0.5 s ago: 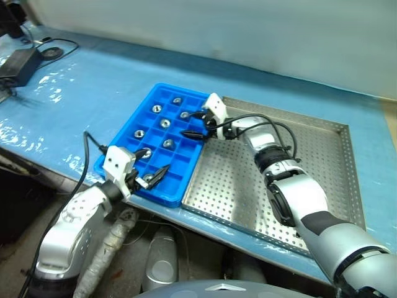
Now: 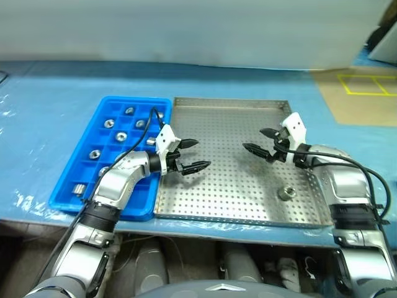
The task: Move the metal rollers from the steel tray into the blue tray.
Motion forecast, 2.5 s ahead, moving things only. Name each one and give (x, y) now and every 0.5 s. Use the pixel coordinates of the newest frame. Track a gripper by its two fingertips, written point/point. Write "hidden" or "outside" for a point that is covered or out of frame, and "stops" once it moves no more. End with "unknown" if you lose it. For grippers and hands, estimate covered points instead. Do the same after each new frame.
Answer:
metal roller: (287, 193) (282, 184) (249, 161) (189, 141) (177, 155) (172, 170)
left gripper: (199, 142)/(212, 163) (212, 147)/(222, 168) (180, 147)/(195, 166) (138, 155)/(159, 170) (136, 156)/(159, 172) (149, 151)/(169, 169)
right gripper: (259, 130)/(243, 145) (279, 169)/(264, 183) (236, 155)/(231, 163) (174, 138)/(174, 148) (166, 148)/(167, 161) (172, 147)/(170, 168)

